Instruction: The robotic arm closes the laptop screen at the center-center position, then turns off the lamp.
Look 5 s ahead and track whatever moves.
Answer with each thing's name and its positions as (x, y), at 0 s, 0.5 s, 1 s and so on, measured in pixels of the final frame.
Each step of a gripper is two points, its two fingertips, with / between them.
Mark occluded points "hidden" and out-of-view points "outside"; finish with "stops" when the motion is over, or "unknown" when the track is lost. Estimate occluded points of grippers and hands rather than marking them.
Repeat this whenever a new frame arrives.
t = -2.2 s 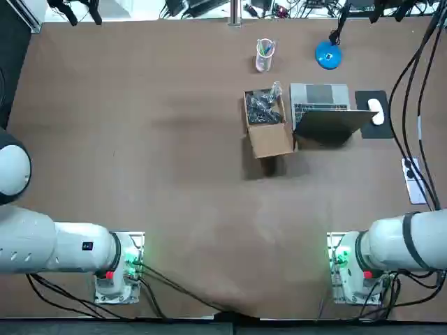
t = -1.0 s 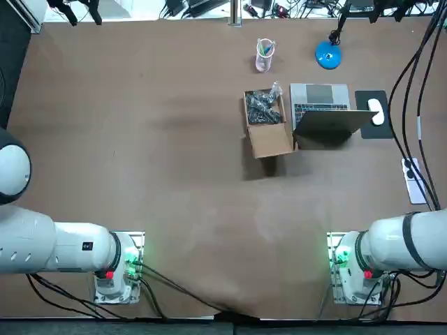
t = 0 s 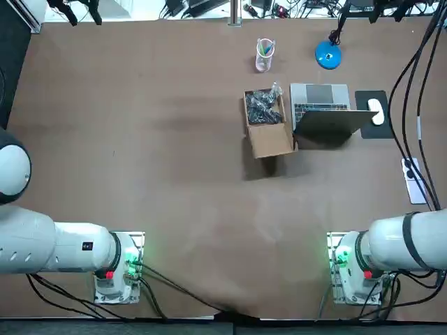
right gripper: (372, 22)/(398, 21) (371, 27)/(397, 26) (371, 55)/(390, 54) (368, 85)/(376, 85) (364, 106)/(369, 106) (354, 118)/(359, 117) (347, 120)/(352, 119) (340, 122)/(345, 121) (336, 109)/(341, 109) (334, 93)/(339, 93) (330, 88)/(335, 88)

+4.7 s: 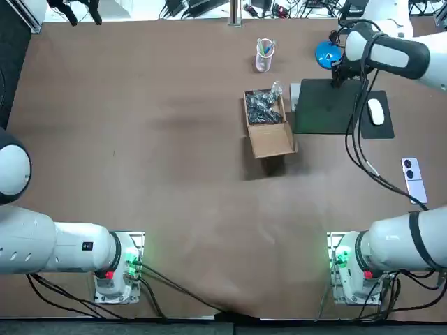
right gripper: (333, 87)/(338, 87) (329, 89)/(333, 89) (325, 90)/(329, 89) (321, 89)/(325, 88) (322, 85)/(326, 85) (326, 77)/(330, 77) (327, 69)/(332, 69) (328, 62)/(332, 62) (327, 59)/(331, 59) (326, 56)/(331, 56) (326, 55)/(330, 55)

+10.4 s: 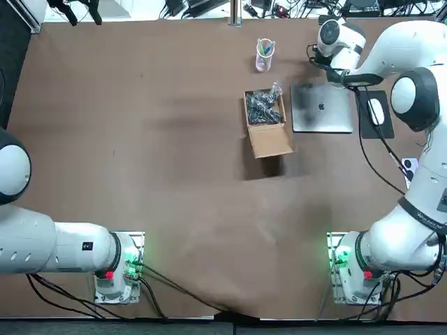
right gripper: (327, 58)/(331, 58) (327, 58)/(331, 58) (327, 56)/(331, 56) (326, 53)/(330, 53) (325, 53)/(329, 53) (323, 53)/(327, 53) (320, 58)/(325, 58) (319, 59)/(327, 59) (322, 51)/(338, 51) (332, 42)/(356, 41) (347, 37)/(374, 35)

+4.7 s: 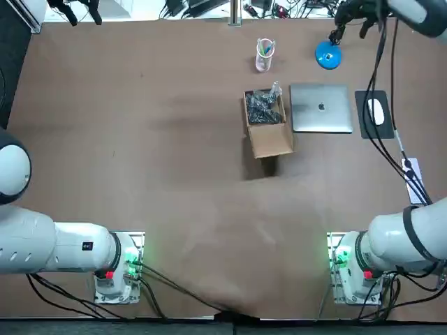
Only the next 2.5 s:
right gripper: (336, 40)/(362, 38) (353, 35)/(379, 34) (370, 30)/(396, 30) (376, 27)/(402, 27) (376, 26)/(402, 26) (376, 24)/(402, 24)

